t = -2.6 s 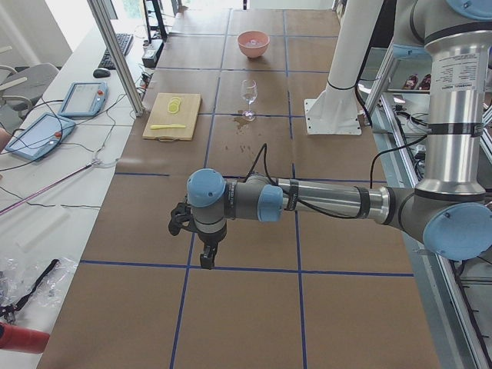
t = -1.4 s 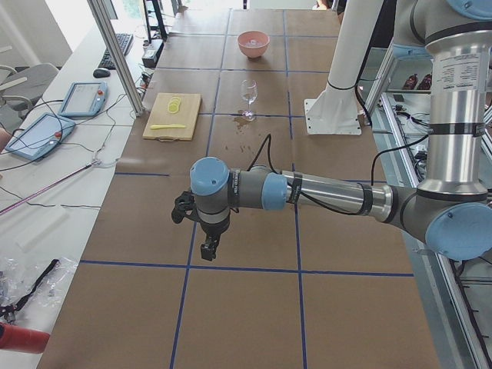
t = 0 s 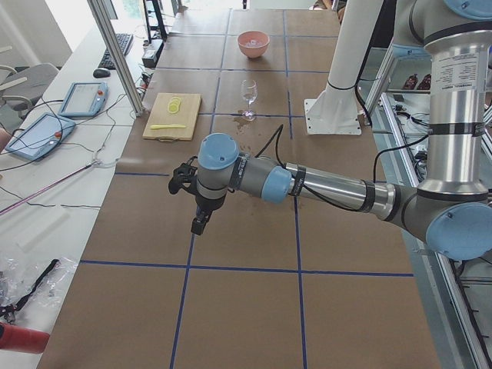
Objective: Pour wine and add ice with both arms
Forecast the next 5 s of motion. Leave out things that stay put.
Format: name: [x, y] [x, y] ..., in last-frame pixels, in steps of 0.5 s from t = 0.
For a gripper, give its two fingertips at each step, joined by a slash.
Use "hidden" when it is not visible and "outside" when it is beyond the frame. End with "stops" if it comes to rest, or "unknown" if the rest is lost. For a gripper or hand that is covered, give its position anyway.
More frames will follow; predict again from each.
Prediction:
robot's left gripper: [200, 230]/[213, 207] [208, 208]/[217, 186] [231, 204]/[238, 184] [248, 199]/[257, 180] [254, 192]/[263, 174] [258, 188]/[265, 171] [256, 186]/[261, 170] [252, 190]/[255, 173] [249, 194]/[251, 177] [248, 192]/[249, 178] [246, 189]/[247, 183]

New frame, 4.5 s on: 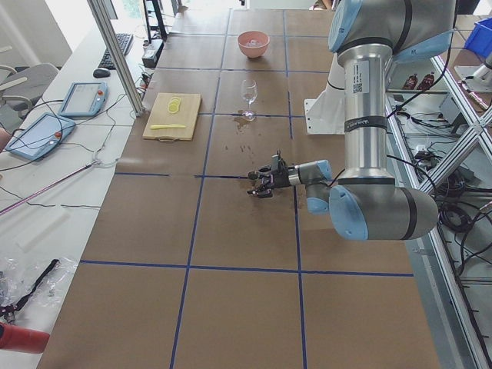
steel jigger: [253, 184] [252, 176] [252, 167] [251, 156] [252, 133] [252, 111] [252, 94] [249, 92] [247, 90] [244, 91] [241, 91]
robot's left gripper: [248, 192]/[249, 178] [246, 189]/[247, 183] [246, 185]/[247, 181] [246, 159]/[248, 156] [246, 126]/[248, 123] [246, 107]/[248, 105] [246, 99]/[248, 97] [243, 96]/[246, 96] [241, 94]/[243, 95] [239, 92]/[241, 94] [236, 91]/[239, 94]

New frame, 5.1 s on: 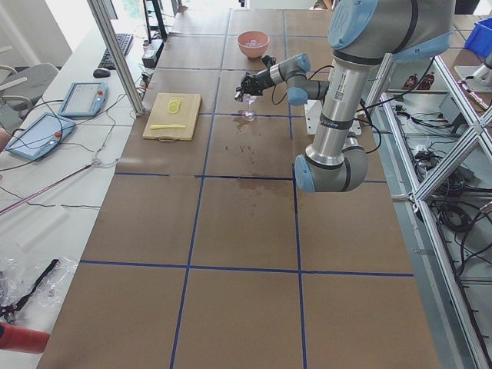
steel jigger: [241, 91] [239, 91] [239, 90] [240, 90] [241, 102] [242, 129] [244, 154] [244, 170] [244, 186] [246, 190] [250, 190]
robot's left gripper: [236, 91]/[239, 94] [236, 89]/[238, 92] [236, 90]/[238, 93] [235, 86]/[238, 89] [235, 97]/[238, 98] [237, 120]/[239, 120] [237, 160]/[239, 158] [239, 184]/[241, 181] [238, 194]/[239, 190] [242, 194]/[243, 190] [245, 194]/[246, 190]

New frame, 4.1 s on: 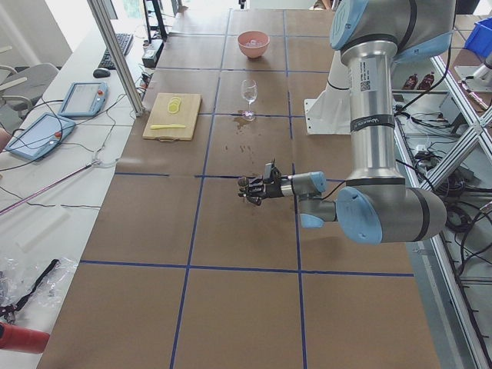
steel jigger: [244, 190] [247, 190] [250, 190] stops
robot's left gripper: [239, 194]/[240, 191] [243, 194]/[244, 190] [245, 194]/[246, 190] [246, 195]/[247, 189] [246, 196]/[249, 187] [250, 196]/[255, 179] [255, 203]/[261, 187] [265, 212]/[273, 196] [267, 227]/[277, 211] [258, 239]/[270, 221] [246, 257]/[256, 235]
robot's right gripper: [243, 12]/[241, 8] [243, 12]/[241, 8] [243, 12]/[241, 8] [243, 12]/[241, 8] [243, 12]/[241, 8] [243, 12]/[241, 8] [243, 12]/[241, 8] [243, 12]/[241, 8] [244, 19]/[243, 16] [249, 32]/[250, 27] [251, 40]/[253, 34]

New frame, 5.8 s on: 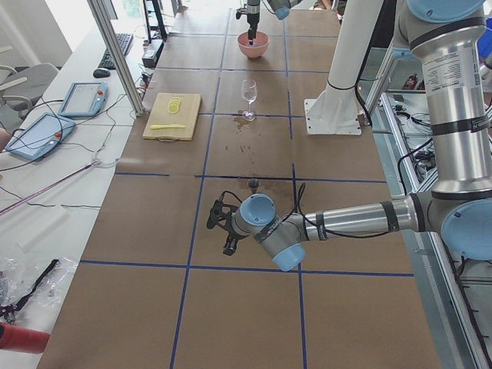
clear ice cube: [252, 43] [251, 42] [250, 42] [245, 51] [242, 64] [244, 74] [246, 80] [248, 87] [249, 95] stops
robot's left gripper: [226, 247]/[234, 224] [226, 246]/[234, 222] [225, 243]/[233, 220] [224, 240]/[233, 217] [224, 240]/[233, 217] [224, 241]/[232, 217] [224, 241]/[232, 218] [224, 242]/[232, 218] [221, 244]/[229, 221] [216, 248]/[226, 226] [208, 238]/[220, 217]
robot's right gripper: [253, 47]/[255, 41] [254, 47]/[255, 45] [252, 42]/[252, 41] [242, 46]/[243, 45] [243, 67]/[245, 66] [244, 76]/[246, 75] [247, 79]/[249, 78] [244, 76]/[251, 74] [236, 59]/[243, 58] [233, 44]/[237, 40] [236, 30]/[237, 24]

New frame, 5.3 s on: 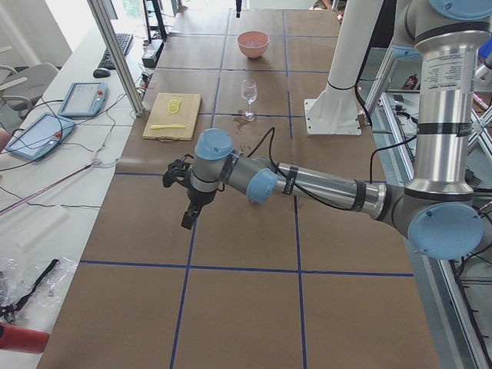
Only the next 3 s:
robot's left gripper: [189, 228]/[202, 206] [187, 225]/[199, 202] [191, 226]/[203, 202] [201, 236]/[212, 211] [206, 245]/[216, 220] [216, 255]/[225, 229] [216, 253]/[224, 228]
robot's right gripper: [239, 21]/[238, 14] [241, 13]/[240, 7] [241, 10]/[239, 4] [240, 12]/[239, 6] stops

